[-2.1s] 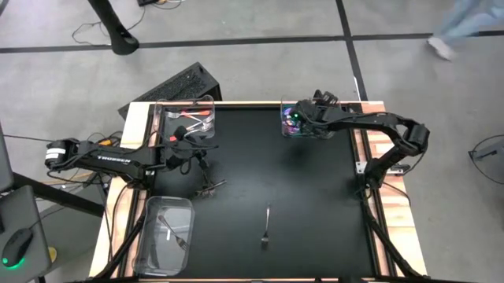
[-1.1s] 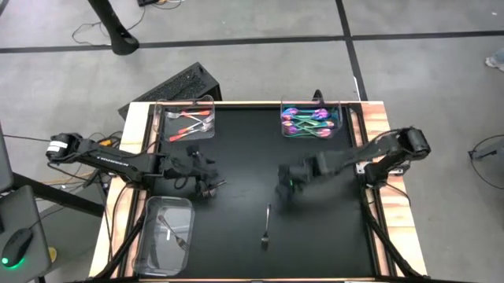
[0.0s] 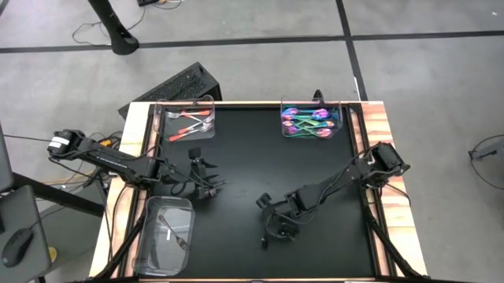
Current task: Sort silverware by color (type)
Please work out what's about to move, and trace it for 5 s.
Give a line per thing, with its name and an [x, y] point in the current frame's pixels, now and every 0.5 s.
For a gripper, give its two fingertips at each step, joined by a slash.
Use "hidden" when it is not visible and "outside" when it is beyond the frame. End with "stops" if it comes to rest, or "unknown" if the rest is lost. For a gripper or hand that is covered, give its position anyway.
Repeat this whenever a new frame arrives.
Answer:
dark metal fork: [266, 226] [266, 226] [260, 208] [253, 191] [248, 170] [245, 149] [243, 149] [235, 148] [224, 146] [204, 162] [202, 161]
left gripper: [218, 166]/[218, 175] [218, 165]/[219, 175] [219, 164]/[220, 173] [220, 163]/[221, 172] [223, 157]/[225, 167] [230, 145]/[233, 156] [240, 136]/[241, 149] [240, 135]/[241, 144] [235, 138]/[234, 141] [197, 145]/[196, 147] [204, 173]/[210, 178]
right gripper: [262, 223]/[274, 230] [265, 226]/[269, 228] [259, 208]/[262, 210] [253, 190]/[255, 192] [249, 169]/[250, 172] [246, 150]/[247, 153] [242, 147]/[243, 150] [240, 146]/[241, 149] [238, 145]/[239, 149] [238, 145]/[238, 150] [237, 149]/[237, 154]

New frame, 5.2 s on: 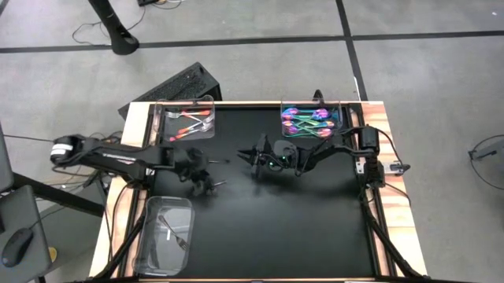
dark metal fork: [209, 186] [209, 186] [209, 185] [211, 178] [201, 177] [187, 178] [178, 180] [177, 183] [179, 176] [167, 176] [163, 194]
left gripper: [206, 184]/[215, 190] [205, 184]/[215, 191] [207, 183]/[213, 188] [209, 176]/[212, 180] [200, 176]/[203, 179] [187, 178]/[191, 180] [178, 179]/[181, 181] [177, 182]/[180, 184] [178, 175]/[181, 178] [166, 176]/[169, 178] [162, 194]/[165, 195]

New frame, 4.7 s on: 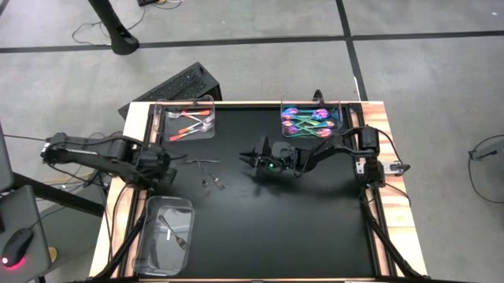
dark metal fork: [161, 181] [164, 200] [163, 207] [165, 210] [170, 220] [175, 226] [178, 225] [179, 222] [176, 225] stops
dark metal fork: [173, 233] [173, 234] [172, 240] [172, 240] [172, 240] [173, 233] [174, 223] stops
clear plastic container: [165, 236] [164, 237] [162, 244] [162, 244] [162, 244] [164, 237] [166, 225] [167, 224] [162, 226] stops
left gripper: [160, 181]/[163, 182] [162, 200]/[165, 201] [162, 208]/[165, 208] [163, 210]/[166, 210] [170, 219]/[169, 220] [176, 217]/[173, 220] [182, 203]/[176, 207] [184, 193]/[175, 199] [182, 182]/[173, 189] [183, 177]/[174, 186] [183, 172]/[175, 181]
right gripper: [239, 153]/[239, 159] [241, 145]/[239, 150] [235, 156]/[235, 161] [235, 153]/[235, 158] [235, 150]/[235, 156] [229, 150]/[230, 156] [216, 159]/[217, 165] [205, 175]/[206, 181] [191, 194]/[194, 200] [195, 171]/[198, 177] [200, 162]/[205, 170]

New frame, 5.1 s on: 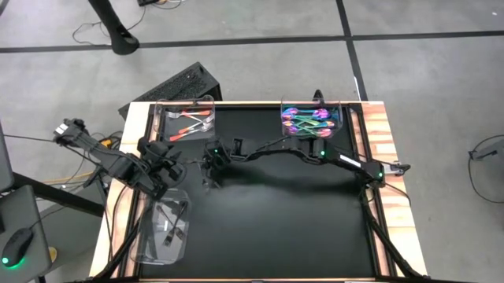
dark metal fork: [201, 161] [199, 160] [213, 166] [223, 167] [224, 167] [229, 156] [234, 150] [220, 152] stops
dark metal fork: [203, 179] [203, 179] [216, 180] [226, 183] [227, 183] [224, 182] stops
dark metal fork: [213, 177] [211, 175] [220, 178] [228, 182] stops
left gripper: [183, 171]/[175, 180] [182, 167]/[175, 178] [183, 169]/[176, 179] [183, 171]/[176, 181] [191, 167]/[185, 184] [198, 161]/[190, 181] [198, 155]/[195, 175] [214, 149]/[209, 156] [213, 138]/[217, 147] stops
right gripper: [202, 163]/[206, 171] [204, 163]/[207, 167] [216, 165]/[218, 168] [224, 167]/[226, 170] [225, 167]/[227, 170] [228, 155]/[231, 157] [232, 149]/[235, 152] [220, 151]/[221, 153] [219, 149]/[220, 151] stops

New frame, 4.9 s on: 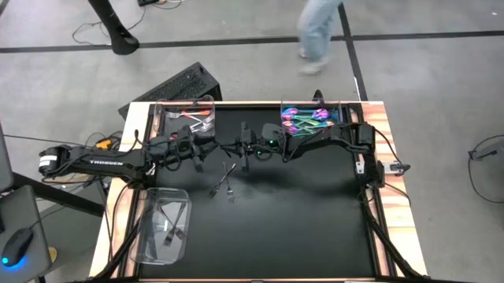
dark metal fork: [220, 148] [220, 148] [220, 150] [218, 152] [206, 164] [190, 179] [178, 196] [175, 222] [174, 238] stops
dark metal fork: [223, 181] [223, 181] [223, 181] [223, 181] [223, 181] [223, 181] [223, 181] [223, 181] [224, 179] [228, 176] [231, 173]
left gripper: [215, 138]/[219, 145] [220, 141]/[221, 146] [222, 144]/[222, 147] [220, 146]/[219, 148] [208, 160]/[207, 162] [194, 176]/[192, 179] [182, 193]/[179, 197] [180, 213]/[175, 219] [181, 216]/[176, 223] [187, 195]/[186, 201] [193, 174]/[195, 180]
right gripper: [220, 145]/[220, 149] [220, 146]/[221, 150] [220, 147]/[221, 151] [220, 148]/[221, 152] [221, 148]/[221, 153] [222, 148]/[222, 154] [223, 151]/[223, 157] [222, 165]/[226, 172] [223, 173]/[228, 180] [227, 172]/[231, 177] [230, 171]/[233, 174]

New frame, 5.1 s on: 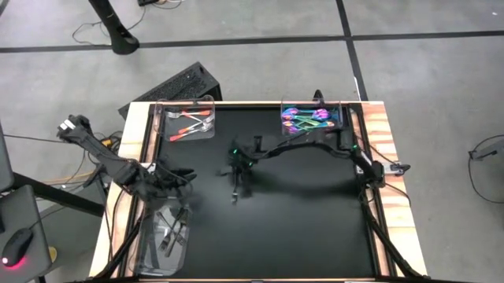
dark metal fork: [232, 172] [228, 167] [225, 162] [223, 156] [224, 145] [226, 141] [226, 141] [225, 143] stops
left gripper: [194, 170]/[197, 175] [202, 163]/[205, 169] [210, 157]/[214, 164] [217, 150]/[221, 157] [220, 139]/[226, 148] [220, 135]/[227, 143] [220, 134]/[227, 141] [224, 134]/[226, 145] [226, 140]/[228, 152] [227, 141]/[230, 150] [229, 145]/[232, 153]
right gripper: [231, 171]/[233, 174] [228, 166]/[230, 169] [226, 162]/[227, 164] [224, 156]/[225, 158] [226, 146]/[227, 149] [228, 141]/[228, 145] [228, 141]/[228, 144] [227, 144]/[228, 146] stops

